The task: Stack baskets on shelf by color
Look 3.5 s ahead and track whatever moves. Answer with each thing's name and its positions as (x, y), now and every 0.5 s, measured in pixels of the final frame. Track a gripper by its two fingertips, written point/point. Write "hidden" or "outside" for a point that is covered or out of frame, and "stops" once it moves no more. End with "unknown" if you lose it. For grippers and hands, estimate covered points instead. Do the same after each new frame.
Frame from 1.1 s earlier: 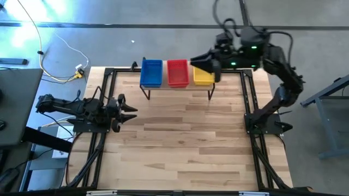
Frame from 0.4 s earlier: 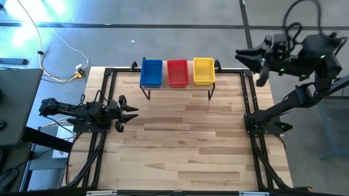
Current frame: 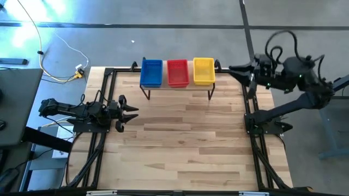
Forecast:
robot's right gripper: (228, 70)/(229, 67) (226, 90)/(227, 87) (221, 103)/(221, 100) (218, 107)/(219, 105) stops

